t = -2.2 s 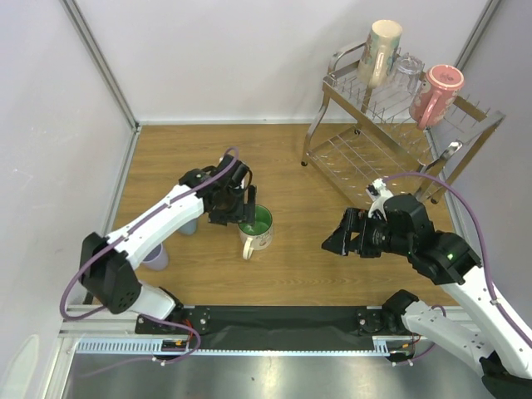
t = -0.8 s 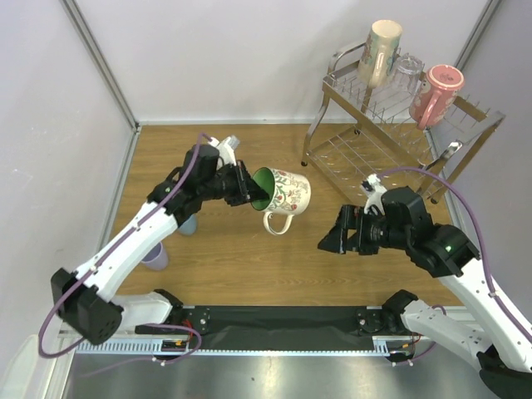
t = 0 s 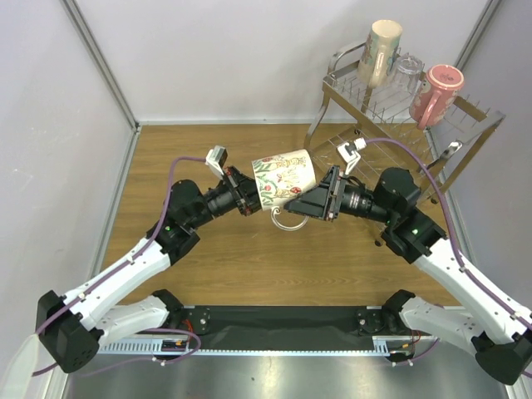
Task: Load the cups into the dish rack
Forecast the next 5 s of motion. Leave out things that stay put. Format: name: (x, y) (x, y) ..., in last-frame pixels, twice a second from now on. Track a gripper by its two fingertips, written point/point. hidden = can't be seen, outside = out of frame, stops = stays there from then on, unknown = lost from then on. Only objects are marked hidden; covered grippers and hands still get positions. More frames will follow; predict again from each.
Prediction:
cream floral mug with green inside: (284, 182) (281, 169) (280, 184) (287, 189) (291, 180) (302, 166) (319, 157) (331, 152) (334, 149) stops
robot's left gripper: (283, 190)/(283, 188) (282, 179)/(282, 178) (257, 230)/(264, 212) (213, 230)/(229, 213) (195, 231)/(219, 217) (192, 228)/(219, 218) (196, 228)/(224, 224) (204, 226)/(231, 224) (202, 226)/(229, 224) (200, 229)/(228, 228) (198, 228)/(226, 226)
robot's right gripper: (284, 206)/(288, 208) (277, 202)/(277, 203) (280, 212)/(282, 213) (285, 215)/(287, 216) (285, 202)/(287, 203) (301, 187)/(304, 188) (320, 179)/(324, 179) (332, 176)/(335, 176) (339, 171)/(343, 171) (337, 167)/(340, 167) (332, 164)/(342, 163)

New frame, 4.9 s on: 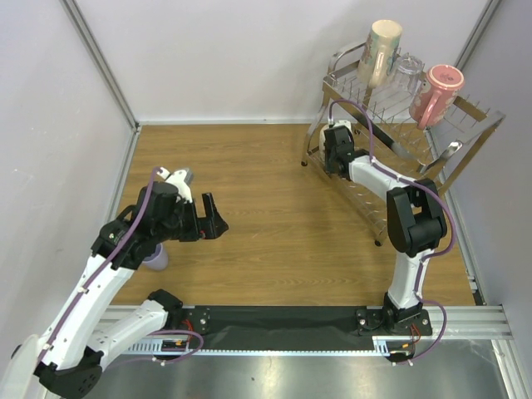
blue plastic cup: hidden hidden hidden hidden (182, 218) (182, 218) (185, 216) (206, 205) (227, 194) (252, 183) (266, 171)
robot's left gripper: (198, 228)/(226, 226) (198, 228)/(226, 225) (184, 226)/(215, 219) (187, 232)/(215, 223) (178, 205)/(205, 197) (181, 206)/(201, 199) (182, 217)/(202, 210) (196, 216)/(196, 216) (235, 187)/(235, 186) (240, 175)/(240, 175) (258, 165)/(258, 165)
robot's right gripper: (334, 165)/(340, 165) (326, 161)/(348, 160) (321, 166)/(347, 166) (287, 211)/(310, 208) (302, 222)/(325, 220) (310, 227)/(334, 225) (332, 219)/(355, 220) (334, 219)/(359, 221) (313, 200)/(337, 203) (280, 177)/(294, 182) (267, 167)/(278, 172)

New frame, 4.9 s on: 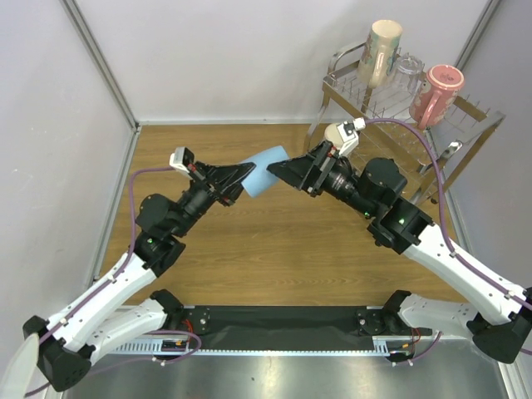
blue plastic cup: (265, 170) (267, 172) (266, 175) (267, 176) (291, 152) (360, 88) (385, 88) (401, 88) (402, 97) (399, 102) (399, 102)
robot's left gripper: (255, 164)/(254, 164) (259, 166)/(258, 166) (259, 167)/(259, 167) (257, 173)/(256, 171) (254, 201)/(246, 183) (243, 211)/(261, 205) (230, 214)/(253, 216) (223, 203)/(247, 207) (221, 200)/(247, 204) stops
robot's right gripper: (268, 167)/(280, 172) (265, 165)/(275, 172) (267, 163)/(277, 171) (266, 162)/(275, 168) (295, 132)/(313, 136) (367, 67)/(393, 75) (391, 66)/(418, 73) (407, 69)/(434, 76) (401, 82)/(427, 89) (395, 88)/(420, 94) (389, 84)/(425, 92)

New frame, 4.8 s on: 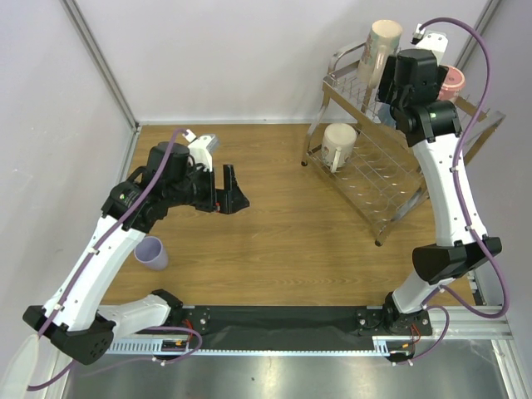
lavender plastic cup: (151, 253) (151, 253) (151, 253) (151, 253) (151, 253) (151, 253) (151, 253) (151, 253) (167, 253) (202, 224) (236, 195)
robot's left gripper: (222, 199)/(248, 203) (220, 201)/(246, 204) (195, 211)/(226, 209) (183, 230)/(213, 223) (157, 234)/(188, 221) (145, 240)/(173, 221) (145, 241)/(168, 224) (151, 258)/(166, 246) (175, 248)/(176, 246) (208, 211)/(209, 209) (235, 187)/(234, 186)
robot's right gripper: (392, 88)/(421, 94) (388, 75)/(425, 84) (311, 112)/(349, 110) (270, 199)/(301, 191) (302, 197)/(331, 194) (301, 206)/(330, 203) (306, 205)/(335, 201) (309, 206)/(339, 203) (303, 209)/(331, 207) (287, 215)/(311, 216) (274, 200)/(287, 202)

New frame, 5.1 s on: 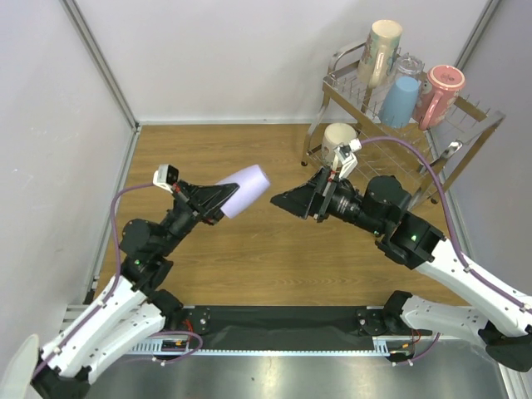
lavender plastic cup: (242, 190) (270, 180) (281, 180) (285, 180) (280, 179) (274, 180) (283, 177) (341, 142) (404, 111) hidden hidden
robot's left gripper: (240, 184)/(239, 183) (268, 176)/(266, 176) (279, 175)/(276, 174) (279, 175)/(276, 174) (272, 173)/(270, 172) (269, 175)/(267, 174) (256, 209)/(229, 199) (217, 227)/(226, 216) (210, 197)/(242, 204) (197, 195)/(228, 205) (201, 194)/(231, 208)
robot's right gripper: (272, 198)/(285, 200) (279, 182)/(288, 182) (296, 173)/(302, 172) (289, 172)/(296, 171) (281, 168)/(289, 168) (272, 166)/(279, 167) (274, 168)/(288, 168) (335, 125)/(360, 127) (410, 85)/(437, 96) (443, 78)/(471, 92) (455, 86)/(483, 99)

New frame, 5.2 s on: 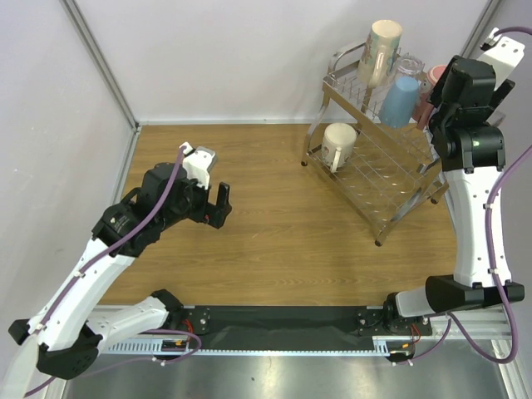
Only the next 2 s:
robot's right gripper: (452, 88)/(480, 101) (442, 101)/(467, 113) (435, 102)/(460, 114) (432, 101)/(468, 117) (427, 98)/(464, 113)

